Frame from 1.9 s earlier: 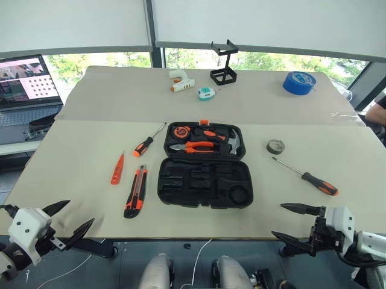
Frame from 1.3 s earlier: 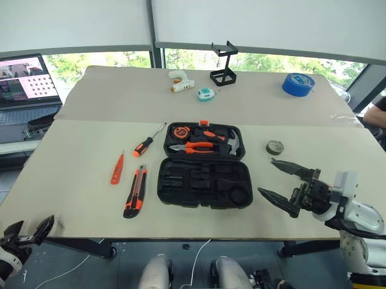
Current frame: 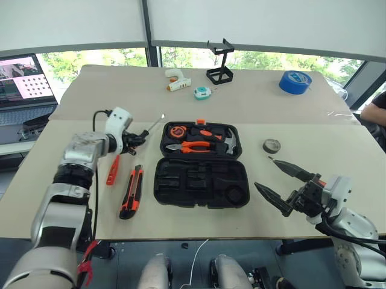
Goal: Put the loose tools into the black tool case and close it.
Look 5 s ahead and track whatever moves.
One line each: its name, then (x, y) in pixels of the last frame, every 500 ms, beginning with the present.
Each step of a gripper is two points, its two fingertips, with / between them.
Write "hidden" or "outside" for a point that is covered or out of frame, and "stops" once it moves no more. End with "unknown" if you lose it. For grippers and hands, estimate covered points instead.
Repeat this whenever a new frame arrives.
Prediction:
small orange-black flathead screwdriver: (145, 132) (170, 150) (189, 164) (193, 165) (195, 166) stops
large black-orange Phillips screwdriver: (308, 178) (308, 178) (308, 178) (308, 178) (308, 178) (308, 178) (308, 178) (308, 178) (308, 178) (294, 176) (244, 175)
left gripper: (138, 136)/(145, 140) (160, 149)/(163, 156) (178, 161)/(178, 169) (182, 161)/(181, 169) (189, 162)/(188, 167) (194, 162)/(193, 166) (168, 157)/(171, 177) (147, 175)/(153, 204) (161, 172)/(169, 204) (164, 175)/(169, 207) (146, 174)/(157, 201)
right gripper: (273, 161)/(254, 182) (271, 162)/(256, 186) (270, 164)/(256, 190) (268, 165)/(255, 190) (269, 166)/(255, 190) (272, 167)/(258, 189) (331, 192)/(309, 208) (356, 196)/(331, 211) (332, 181)/(316, 195) (309, 179)/(303, 187) (259, 173)/(258, 182)

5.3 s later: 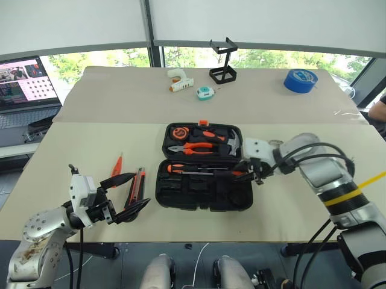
large black-orange Phillips screwdriver: (217, 175) (209, 174) (206, 176) (206, 176) (208, 176) stops
orange voltage tester pen: (115, 170) (115, 170) (115, 170) (115, 170) (115, 170) (115, 170) (115, 170) (115, 170) (122, 165) (156, 171) (182, 180)
left gripper: (136, 174)/(151, 199) (139, 176)/(154, 200) (138, 180)/(154, 204) (138, 181)/(153, 205) (78, 198)/(101, 212) (27, 210)/(56, 214) (68, 186)/(91, 187) (109, 173)/(121, 171) (123, 161)/(128, 164) (156, 166)/(157, 172) (179, 177)/(178, 184)
right gripper: (233, 169)/(233, 179) (223, 167)/(223, 177) (219, 162)/(219, 167) (203, 172)/(203, 176) (231, 168)/(229, 185) (258, 164)/(254, 193) (258, 153)/(251, 183) (243, 141)/(236, 172) (249, 147)/(242, 178) (259, 164)/(254, 195) (261, 170)/(255, 200)

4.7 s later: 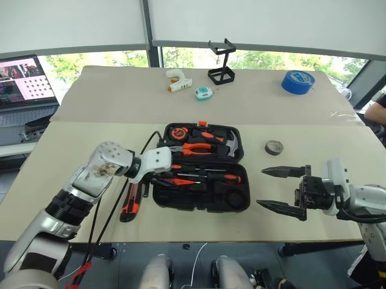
left gripper: (174, 178)/(173, 185) (183, 176)/(182, 183) (184, 175)/(183, 189) (184, 151)/(183, 172) (185, 166)/(184, 174) (187, 174)/(186, 177) (185, 174)/(183, 177) (100, 182)/(119, 192) (72, 206)/(97, 213) (126, 186)/(146, 191) (137, 187)/(148, 193)
right gripper: (261, 171)/(256, 201) (261, 170)/(255, 199) (257, 169)/(251, 198) (256, 170)/(250, 199) (253, 168)/(247, 197) (252, 167)/(245, 195) (253, 164)/(246, 192) (275, 177)/(267, 204) (272, 175)/(266, 205) (251, 166)/(247, 199) (254, 166)/(249, 199)

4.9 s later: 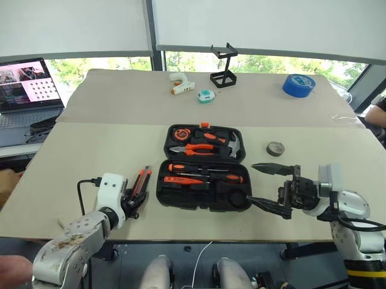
orange-black utility knife: (137, 192) (154, 183) (190, 197) stops
left gripper: (133, 190)/(147, 193) (151, 177)/(154, 193) (184, 193)/(186, 207) (187, 191)/(187, 204) (195, 177)/(192, 198) (198, 173)/(195, 190) (200, 187)/(198, 194) (184, 174)/(187, 183) (155, 143)/(167, 163) (153, 153)/(165, 176) (162, 156)/(172, 181)
right gripper: (251, 165)/(246, 197) (264, 172)/(261, 205) (273, 181)/(269, 214) (273, 181)/(268, 213) (271, 178)/(266, 209) (269, 176)/(263, 206) (269, 176)/(262, 205) (289, 179)/(276, 203) (321, 184)/(300, 199) (311, 176)/(294, 188) (289, 159)/(280, 168)

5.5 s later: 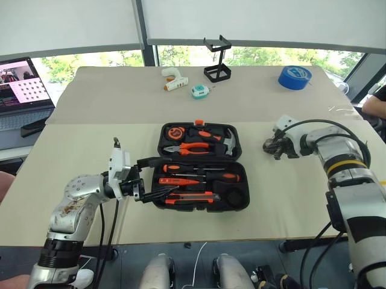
small orange-black flathead screwdriver: (194, 168) (194, 168) (194, 168) (194, 168) (194, 168) (194, 168) (194, 168) (194, 168) (196, 172) (199, 178) (199, 180)
large black-orange Phillips screwdriver: (210, 177) (210, 177) (210, 177) (210, 177) (210, 177) (210, 177) (210, 177) (210, 177) (214, 181) (219, 187) (219, 189)
orange voltage tester pen: (183, 181) (183, 181) (183, 181) (183, 181) (183, 181) (183, 181) (183, 181) (183, 181) (185, 184) (188, 191) (188, 193)
orange-black utility knife: (192, 197) (192, 197) (192, 197) (192, 197) (192, 197) (192, 197) (192, 197) (192, 197) (194, 201) (197, 208) (197, 211)
black electrical tape roll: (271, 146) (250, 173) (237, 195) (238, 195) (238, 195) (238, 195) (237, 196) (237, 197) (240, 203) (245, 210) (247, 213)
black tool case: (203, 167) (203, 167) (203, 167) (203, 167) (203, 167) (203, 167) (203, 167) (203, 167) (206, 172) (209, 178) (209, 180)
left gripper: (172, 160)/(179, 187) (173, 177)/(176, 210) (171, 187)/(173, 221) (164, 177)/(169, 205) (156, 163)/(158, 176) (153, 158)/(153, 161) (153, 158)/(153, 161) (154, 158)/(154, 161) (161, 161)/(160, 164) (166, 165)/(167, 169) (146, 157)/(160, 169)
right gripper: (268, 143)/(265, 149) (248, 173)/(245, 180) (235, 194)/(232, 204) (233, 190)/(236, 204) (240, 173)/(241, 180) (241, 166)/(241, 169) (244, 165)/(244, 168) (247, 163)/(247, 166) (247, 167)/(247, 170) (250, 170)/(248, 175) (271, 159)/(262, 170)

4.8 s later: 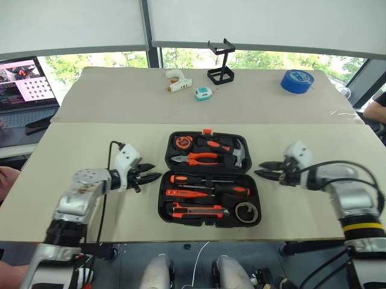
black tool case: (209, 180) (209, 180) (210, 180) (210, 181) (207, 184) (206, 190) (207, 202) (207, 198) (204, 188) (203, 179) (201, 170)
left gripper: (155, 166)/(162, 174) (161, 155)/(166, 162) (173, 154)/(173, 157) (171, 155)/(172, 159) (162, 160)/(163, 164) (149, 166)/(154, 173) (140, 166)/(149, 178) (156, 163)/(157, 168) (165, 168)/(165, 172) (177, 163)/(177, 167) (190, 158)/(190, 162)
right gripper: (259, 165)/(254, 172) (258, 158)/(255, 165) (248, 157)/(248, 162) (247, 160)/(247, 164) (250, 164)/(248, 168) (258, 172)/(254, 179) (268, 206)/(263, 220) (250, 231)/(249, 238) (233, 212)/(232, 215) (236, 201)/(236, 204) (239, 189)/(239, 192)

